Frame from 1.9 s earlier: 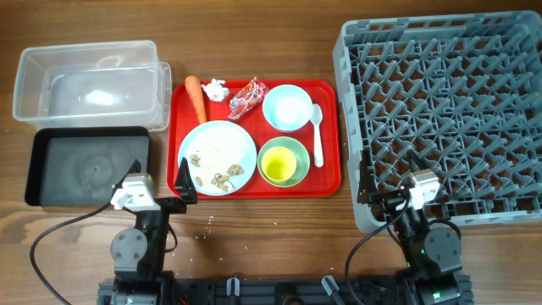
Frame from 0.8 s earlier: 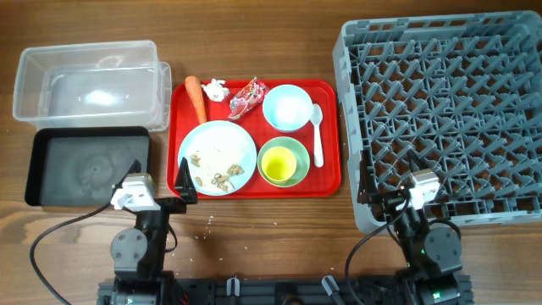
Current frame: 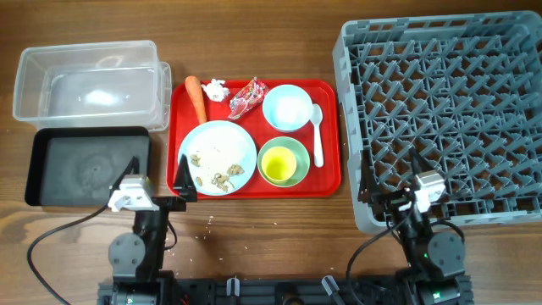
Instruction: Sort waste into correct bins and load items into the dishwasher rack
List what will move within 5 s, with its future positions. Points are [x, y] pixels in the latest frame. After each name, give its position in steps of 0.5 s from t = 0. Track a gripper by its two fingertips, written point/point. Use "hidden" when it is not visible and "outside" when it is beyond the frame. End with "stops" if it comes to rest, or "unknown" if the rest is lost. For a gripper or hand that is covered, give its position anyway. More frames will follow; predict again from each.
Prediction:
yellow cup: [279, 164] [279, 164] [279, 164] [267, 140] [256, 115] [247, 94] [252, 86] [298, 92] [387, 123] [389, 172] [381, 175]
robot's left gripper: [138, 158]/[182, 156] [137, 139]/[184, 143] [168, 93]/[208, 86] [249, 142]/[281, 143] [271, 155]/[271, 155] [225, 89]/[225, 89] [245, 87]/[245, 87] [243, 90]/[243, 73] [222, 82]/[224, 64] [221, 82]/[225, 64] [198, 90]/[217, 71]
robot's right gripper: [363, 160]/[408, 150] [386, 130]/[440, 122] [329, 95]/[371, 86] [345, 96]/[385, 106] [345, 96]/[385, 106] [321, 85]/[349, 82] [263, 101]/[274, 78] [297, 86]/[305, 72] [396, 140]/[421, 152] [372, 151]/[414, 167] [305, 113]/[330, 115]

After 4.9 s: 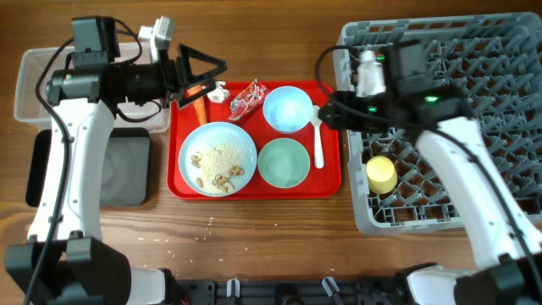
light blue bowl: [287, 108] [289, 111] [336, 78] [416, 68] [440, 68] [450, 68] [454, 62] [446, 51] stops
robot's left gripper: [214, 84]/[224, 67] [102, 115]/[142, 83] [95, 116]/[136, 83] stops
robot's right gripper: [315, 112]/[340, 114] [308, 108]/[318, 110] [346, 78]/[346, 78] [454, 67]/[454, 67] [463, 67]/[463, 67] [470, 70]/[470, 70] [450, 70]/[462, 68] [415, 67]/[425, 64] [447, 64]/[463, 79] [450, 82]/[450, 83] [509, 83]/[510, 83]

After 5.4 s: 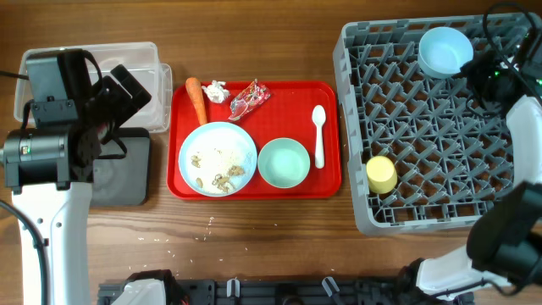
light blue bowl: [445, 52] [447, 52] [446, 53] [447, 54] [452, 57] [491, 62] [464, 68] [460, 70] [428, 79] [414, 99] [414, 99]
green bowl: [284, 163] [284, 163] [284, 163] [284, 163] [284, 163] [284, 163] [284, 163] [284, 163] [284, 163] [284, 163] [295, 149]
robot's right gripper: [469, 63]/[478, 81] [461, 79]/[466, 89] [472, 79]/[478, 91] [468, 55]/[474, 70] [460, 75]/[461, 75] [530, 81]/[530, 81] [468, 75]/[469, 75] [476, 71]/[477, 71] [420, 80]/[443, 73] [334, 110]/[358, 103] [305, 164]/[305, 164]

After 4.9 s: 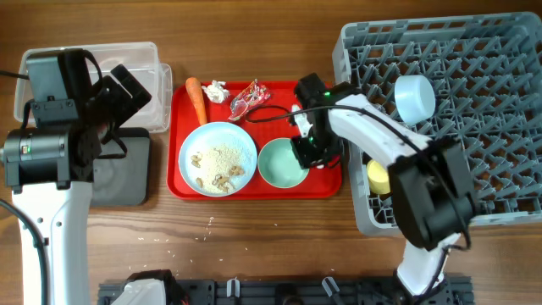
green bowl: [284, 163] [338, 93] [534, 59] [515, 71] [499, 82] [488, 90] hidden hidden [462, 108] stops
white plastic spoon: [319, 136] [319, 136] [319, 136] [319, 136] [319, 136] [319, 136] [319, 136] [319, 135] [319, 133] [359, 87] hidden
robot's right gripper: [302, 163]/[309, 161] [376, 91]/[376, 91] outside [526, 76]/[526, 76] [523, 84]/[523, 84] [501, 94]/[509, 93] [428, 62]/[467, 57] [303, 126]/[323, 125] [318, 136]/[322, 136] [364, 71]/[366, 71] [346, 88]/[365, 85]

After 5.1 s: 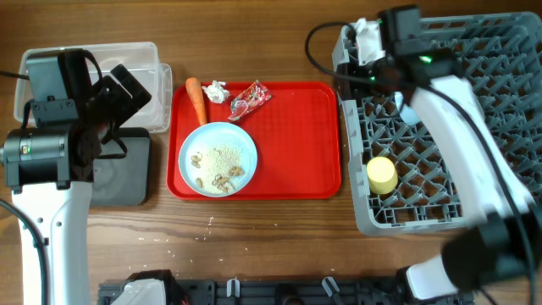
crumpled white tissue: [216, 91] [216, 91] [216, 91] [216, 91] [216, 91] hidden hidden hidden hidden [134, 97] [134, 97]
robot's left gripper: [95, 116]/[136, 83] [95, 116]/[136, 83] [95, 116]/[136, 83] [95, 116]/[136, 83] [95, 116]/[136, 83] [166, 94]/[201, 74] [211, 94]/[237, 88] [214, 94]/[214, 94] [121, 63]/[127, 60] [191, 75]/[215, 70] [234, 101]/[252, 104]
robot's right gripper: [333, 78]/[355, 74] [355, 118]/[403, 104] [386, 148]/[443, 136] [366, 162]/[412, 153] stops

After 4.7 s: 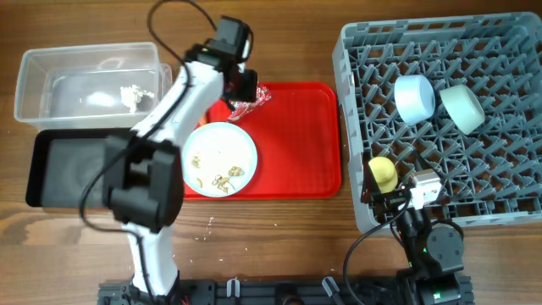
red candy wrapper: [249, 99] [254, 100] [257, 102] [261, 104] [266, 105] [266, 105] hidden [97, 106] [92, 105] stops
robot's left gripper: [227, 89]/[250, 91] [243, 102]/[247, 103] [241, 91]/[267, 99] [256, 104]/[260, 105] [234, 62]/[248, 63] [253, 111]/[271, 120] [228, 89]/[228, 89] [102, 93]/[129, 69] [188, 86]/[214, 76] [187, 107]/[206, 100] [185, 90]/[195, 85]

